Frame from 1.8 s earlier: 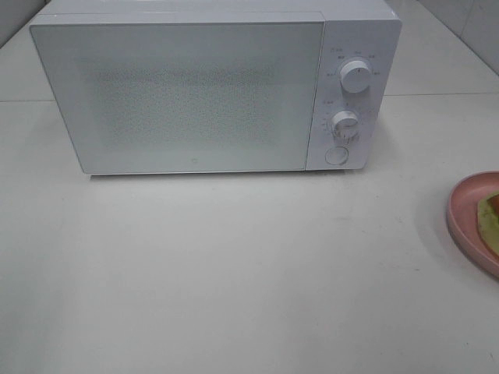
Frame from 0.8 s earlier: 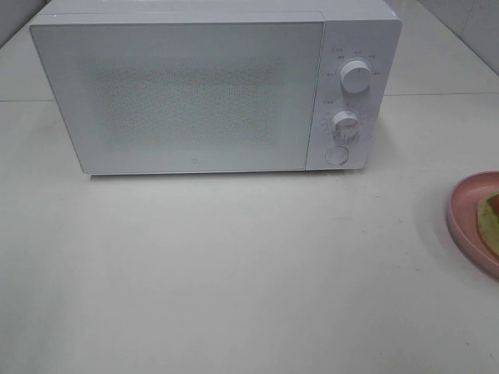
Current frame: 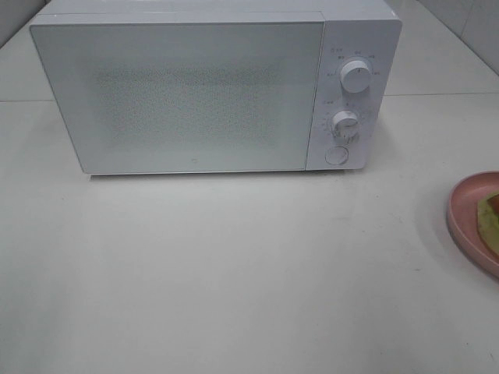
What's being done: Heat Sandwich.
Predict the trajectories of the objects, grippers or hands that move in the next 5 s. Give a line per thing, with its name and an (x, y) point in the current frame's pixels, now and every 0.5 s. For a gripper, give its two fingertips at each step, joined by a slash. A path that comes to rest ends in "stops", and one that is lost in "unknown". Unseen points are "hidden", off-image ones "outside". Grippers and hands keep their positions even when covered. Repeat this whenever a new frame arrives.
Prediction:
black robot gripper: outside outside (473, 75)/(480, 73) (435, 98)/(443, 98) (388, 128)/(396, 129) (357, 160)/(365, 160) (347, 178)/(354, 178) (349, 174)/(356, 175) (366, 159)/(370, 164) (377, 165)/(378, 173) (366, 168)/(367, 176)

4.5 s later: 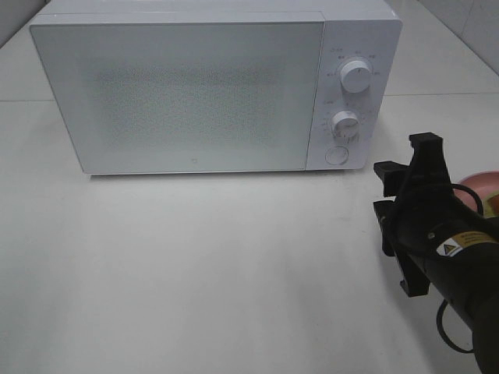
white microwave door: (186, 98) (186, 98) (186, 98) (186, 98) (186, 98) (186, 98) (186, 98) (185, 101) (171, 130) (137, 157) (111, 178)
black robot gripper: (377, 165)/(378, 173) (366, 168)/(367, 176) (354, 171)/(356, 178) (345, 169)/(346, 176) (340, 160)/(341, 167) (336, 154)/(337, 161) (331, 153)/(332, 160) stops

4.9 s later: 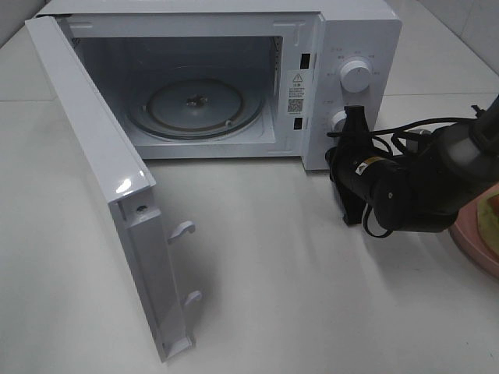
black robot gripper: (330, 152)/(331, 159) (337, 155)/(339, 162) (345, 158)/(346, 165) (352, 161)/(354, 168) (380, 206)/(395, 206) (408, 251)/(436, 245) (420, 256)/(456, 245) (429, 252)/(470, 235) (436, 250)/(483, 229) (431, 257)/(484, 237) (429, 260)/(481, 245)

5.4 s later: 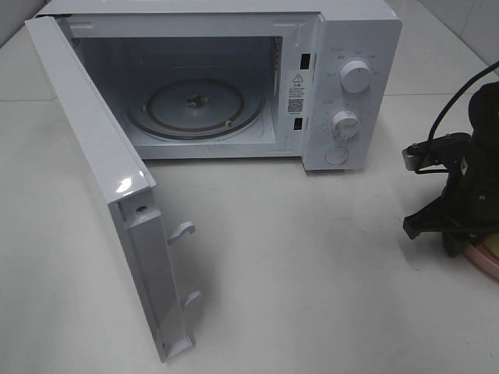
pink plate with sandwich: (497, 224) (497, 224) (497, 221) (497, 203) (497, 196) (497, 204) (486, 212) (457, 218) (419, 209) (380, 197) (343, 190)
black robot gripper: (452, 254)/(470, 245) (458, 249)/(469, 244) (470, 251)/(479, 245) (483, 240)/(491, 235) (480, 240)/(489, 235) (471, 252)/(479, 246) (459, 266)/(465, 259) (444, 278)/(449, 269) (428, 274)/(431, 264) (406, 260)/(408, 250) (382, 251)/(384, 241)

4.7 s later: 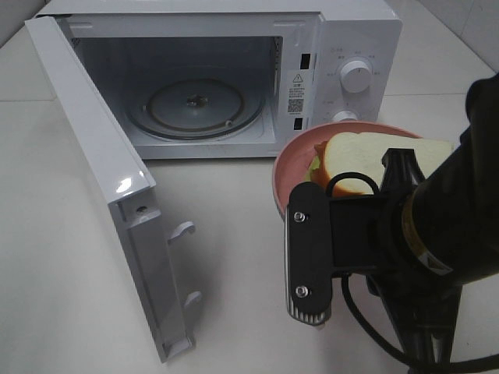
pink plate with sandwich: (365, 192) (328, 189) (312, 180) (303, 176) (298, 171) (288, 163) (260, 153) (232, 142) (218, 132) (206, 122) (195, 111)
black robot gripper: (396, 255)/(398, 245) (373, 249)/(375, 239) (366, 235)/(368, 225) (364, 219)/(366, 209) (365, 207)/(368, 198) (354, 194)/(357, 185) (320, 179)/(322, 170) (286, 164)/(288, 156) (267, 151)/(269, 144) (252, 140)/(254, 133) (237, 128)/(239, 122)

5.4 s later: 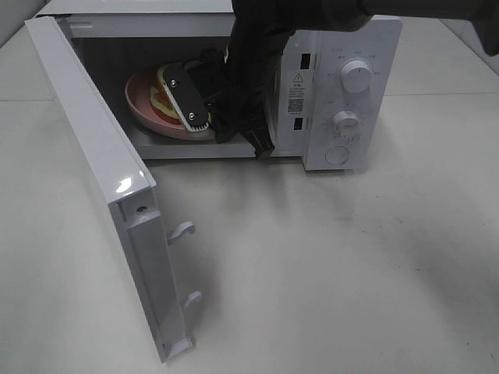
pink plate with sandwich: (187, 100) (190, 105) (197, 106) stops
black robot gripper: (225, 118)/(226, 112) (220, 126)/(222, 120) (220, 134)/(221, 120) (228, 141)/(230, 121) (239, 148)/(242, 123) (259, 161)/(266, 134) (285, 179)/(300, 151) (320, 201)/(340, 173) (366, 230)/(392, 201) (394, 247)/(423, 218) outside

